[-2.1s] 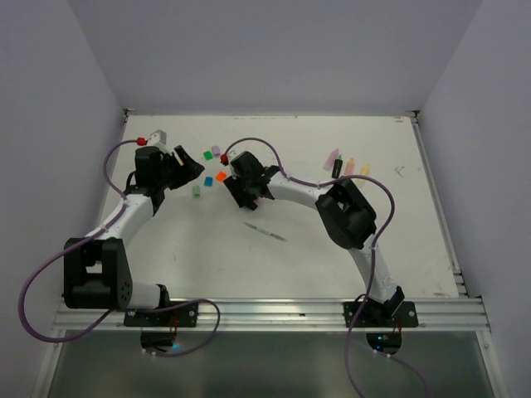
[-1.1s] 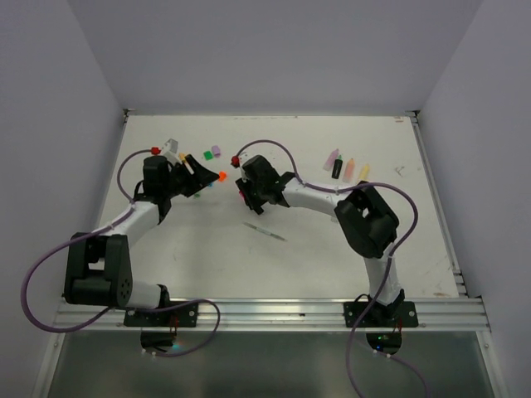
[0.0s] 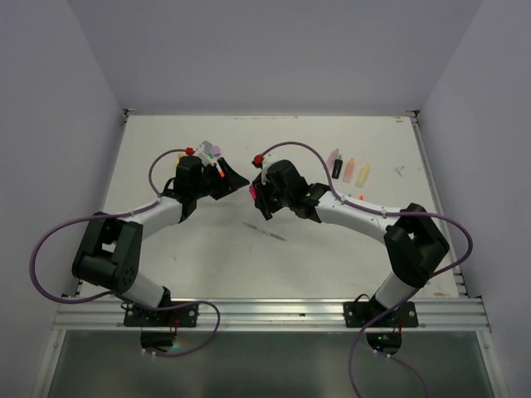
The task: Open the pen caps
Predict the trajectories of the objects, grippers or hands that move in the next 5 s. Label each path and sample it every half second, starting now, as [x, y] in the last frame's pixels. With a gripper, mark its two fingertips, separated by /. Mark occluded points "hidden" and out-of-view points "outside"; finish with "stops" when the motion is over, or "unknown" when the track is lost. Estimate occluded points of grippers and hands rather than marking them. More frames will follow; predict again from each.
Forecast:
black highlighter with pink tip: [262, 207] [260, 207] [258, 205] [256, 203] [256, 201] [255, 191] [253, 183] [248, 181] [249, 187] [257, 181] [255, 178]
pink cap: [253, 192] [252, 191] [250, 190] [250, 188] hidden hidden [247, 170] [241, 169] [242, 174] [255, 164] [248, 164]
robot's left gripper: [237, 187]/[248, 181] [243, 185]/[253, 179] [250, 185]/[256, 182] [255, 184]/[256, 184] [255, 185]/[256, 184] [255, 186]/[257, 184] [233, 141]/[234, 139] [240, 155]/[241, 154] [252, 172]/[253, 171] [256, 171]/[257, 170] [228, 129]/[228, 128]
robot's right gripper: [257, 204]/[263, 200] [254, 203]/[260, 200] [251, 200]/[257, 197] [250, 198]/[256, 195] [250, 199]/[256, 196] [252, 202]/[258, 199] [274, 231]/[274, 231] [251, 209]/[276, 195] [246, 199]/[263, 189] [250, 198]/[257, 196] [276, 233]/[276, 233]

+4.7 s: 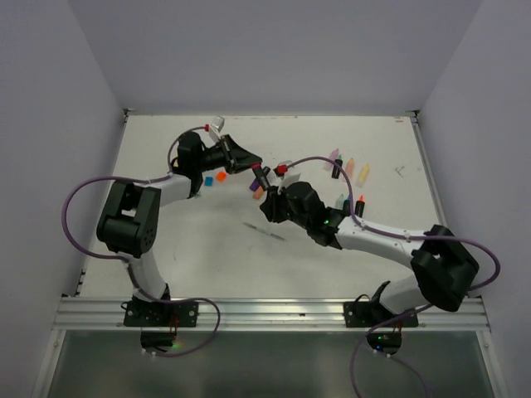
black highlighter with pink tip: [261, 177] [250, 178] [242, 180] [250, 187] [254, 191] [270, 201] [298, 205] [326, 206] [334, 209] stops
pink cap: [255, 164] [243, 164] [235, 166] [243, 172] [247, 176] hidden hidden hidden hidden hidden [181, 206]
robot's left gripper: [259, 159]/[259, 158] [233, 138]/[233, 137] [242, 161]/[242, 160] [252, 168]/[252, 168] [254, 169]/[254, 168] [227, 132]/[227, 131] [204, 146]/[206, 145] [185, 192]/[187, 191] [182, 202]/[184, 200] [175, 202]/[186, 196] [170, 193]/[186, 183]
robot's right gripper: [261, 207]/[266, 205] [267, 228]/[288, 219] [254, 188]/[269, 183] [241, 185]/[243, 184] [240, 187]/[241, 187] [254, 240]/[255, 240] [290, 187]/[294, 187] [329, 204]/[333, 204] [328, 203]/[341, 202] [280, 179]/[295, 175] [269, 176]/[282, 175]

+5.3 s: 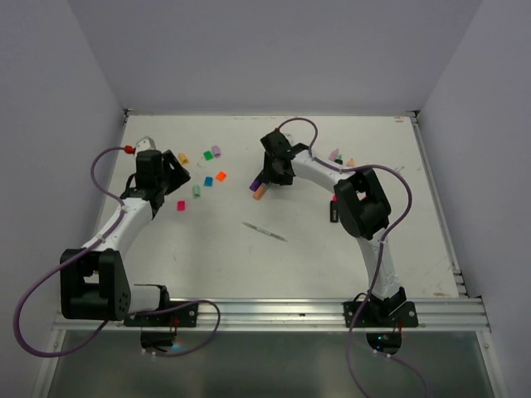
translucent highlighter with peach tip: [266, 183] [266, 184] [268, 185] [273, 189] [286, 195] [283, 187] [282, 187] [282, 186] [283, 186] [283, 186] [305, 163]
peach cap: [259, 193] [260, 194] [264, 195] [271, 199] [284, 206] [280, 199] [280, 198] [280, 198] [280, 198] [280, 198] [281, 205]
robot's left gripper: [170, 183]/[186, 173] [175, 182]/[190, 173] [177, 184]/[192, 174] [193, 178]/[207, 171] [251, 186]/[259, 187] [273, 196]/[279, 197] [279, 199]/[285, 199] [284, 196]/[285, 196] stops
robot's right gripper: [268, 182]/[280, 183] [266, 180]/[277, 182] [266, 181]/[271, 182] [274, 187]/[279, 187] [284, 187]/[289, 188] [280, 180]/[285, 181] [279, 178]/[284, 180] [279, 177]/[285, 178] [277, 176]/[286, 179] [280, 178]/[284, 179] [286, 169]/[291, 170]

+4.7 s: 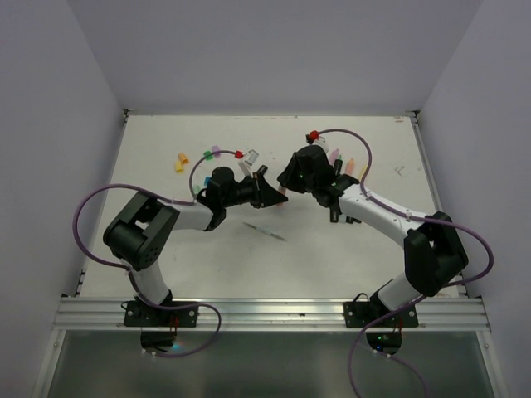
translucent highlighter with peach tip: [284, 187] [324, 141] [318, 167] [322, 194] [325, 212] stops
peach cap: [280, 199] [281, 211] hidden hidden hidden hidden [216, 206] stops
robot's left gripper: [286, 198]/[287, 198] [285, 210]/[286, 210] [234, 191]/[237, 190] [215, 204]/[219, 203] [213, 203]/[217, 202] [207, 205]/[221, 201] [219, 184]/[237, 182] [245, 175]/[260, 178] [247, 180]/[258, 183] [251, 182]/[257, 184] [249, 192]/[255, 193]
robot's right gripper: [282, 177]/[287, 179] [324, 132]/[328, 135] [320, 174]/[326, 175] [322, 200]/[327, 200] [322, 207]/[330, 207] [303, 186]/[317, 185] [282, 176]/[296, 177] [316, 171]/[330, 174] [318, 176]/[332, 179] [317, 177]/[331, 180] [305, 177]/[317, 180]

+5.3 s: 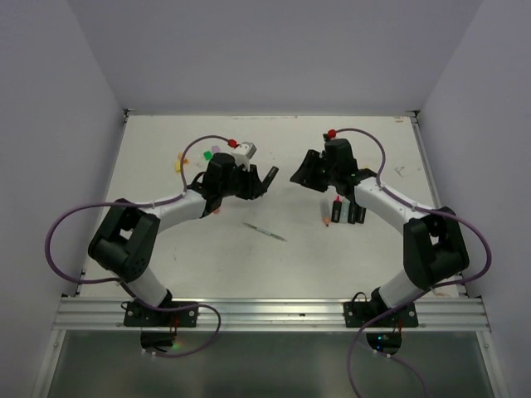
black highlighter with purple tip: [269, 178] [283, 178] [283, 179] [284, 178] [283, 178] [285, 176] [297, 174] [317, 175] [316, 207] [321, 210] [318, 211]
dark purple cap: [261, 191] [275, 192] [276, 192] [277, 191] [277, 190] [276, 191] [275, 193] hidden hidden hidden hidden
robot's left gripper: [261, 188]/[266, 189] [275, 188]/[279, 189] [277, 188]/[281, 189] [274, 192]/[283, 195] [275, 194]/[283, 196] [278, 194]/[283, 195] [274, 206]/[279, 208] [216, 199]/[222, 198] [191, 216]/[197, 214] [193, 215]/[199, 213] [191, 216]/[206, 210]
robot's right gripper: [292, 179]/[302, 183] [281, 172]/[290, 176] [277, 177]/[278, 178] [277, 179]/[279, 179] [276, 176]/[278, 177] [280, 174]/[282, 175] [323, 132]/[325, 134] [316, 177]/[319, 177] [312, 206]/[315, 206] [319, 207]/[325, 207] [285, 211]/[297, 206]

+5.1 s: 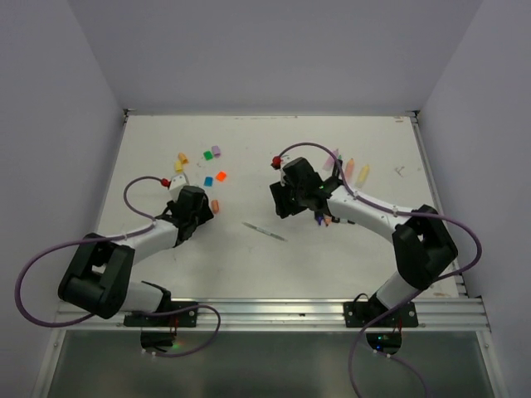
thin green and white pen: [265, 231] [265, 231] [265, 231] [264, 217] [267, 199] [270, 181] [273, 177] [274, 177] [276, 177] [278, 174] [277, 170]
robot's left gripper: [191, 216]/[206, 209] [194, 207]/[211, 198] [197, 209]/[215, 201] [210, 197]/[221, 194] [258, 208]/[268, 214] [270, 201]/[280, 206] [276, 203]/[282, 206] [280, 204]/[281, 204] [280, 205]/[281, 205] [282, 201]/[282, 201] [280, 198]/[281, 199]
robot's right gripper: [278, 212]/[290, 206] [268, 231]/[276, 225] [266, 234]/[271, 230] [266, 223]/[266, 222] [273, 186]/[273, 186] [270, 188]/[270, 188] [272, 186]/[273, 186] [272, 186]/[272, 186] [269, 189]/[270, 189] [274, 183]/[275, 183] [278, 172]/[279, 172]

